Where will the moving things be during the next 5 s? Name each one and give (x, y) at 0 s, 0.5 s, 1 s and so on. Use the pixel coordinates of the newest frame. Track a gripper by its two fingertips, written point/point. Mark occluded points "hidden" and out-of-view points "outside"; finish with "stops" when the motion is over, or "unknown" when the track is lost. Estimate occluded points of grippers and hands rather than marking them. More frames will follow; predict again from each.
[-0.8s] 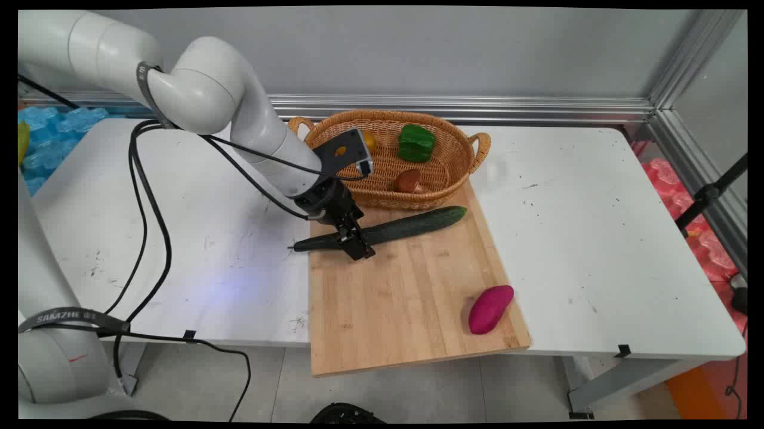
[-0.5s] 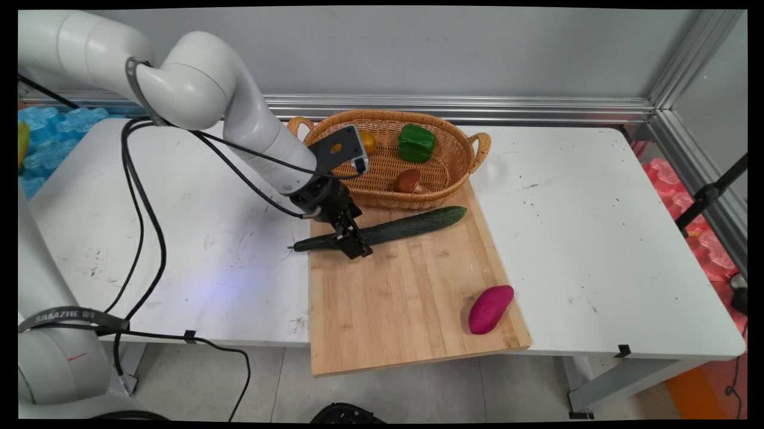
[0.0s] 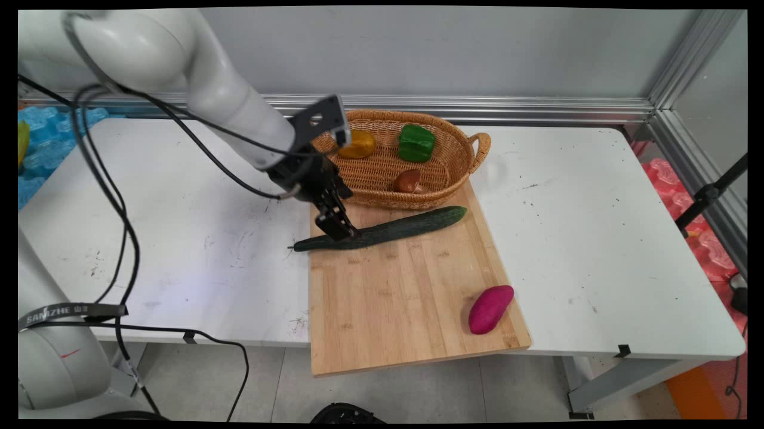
yellow potato: (355, 144) (355, 144) (355, 144) (355, 144) (355, 144) (355, 144) (355, 144) (359, 137) (358, 120) (365, 129) (381, 164)
black robot gripper: (349, 237)/(347, 198) (319, 201)/(318, 158) (323, 169)/(318, 132) (328, 138)/(320, 107) (339, 132)/(330, 105) (354, 150)/(347, 123) (356, 161)/(352, 133) (360, 152)/(355, 128) (360, 136)/(354, 110) (365, 149)/(363, 115) (378, 187)/(382, 149)

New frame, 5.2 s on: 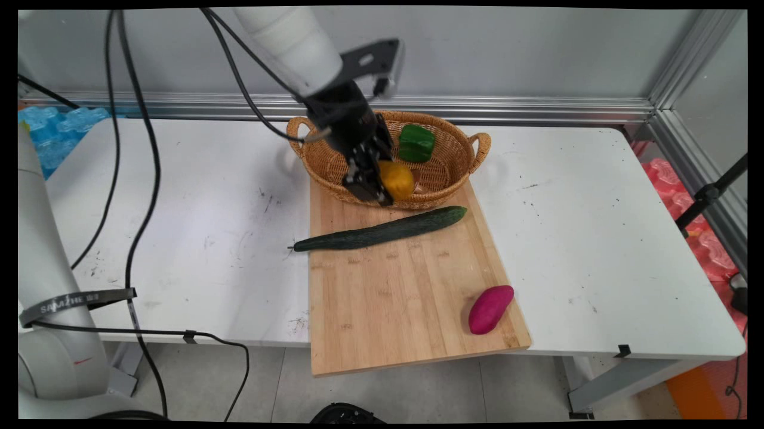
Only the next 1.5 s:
yellow potato: (388, 180) (413, 218) (433, 245) (443, 257)
black robot gripper: (384, 204)/(389, 164) (408, 241)/(415, 203) (427, 265)/(436, 231) (436, 278)/(454, 241)

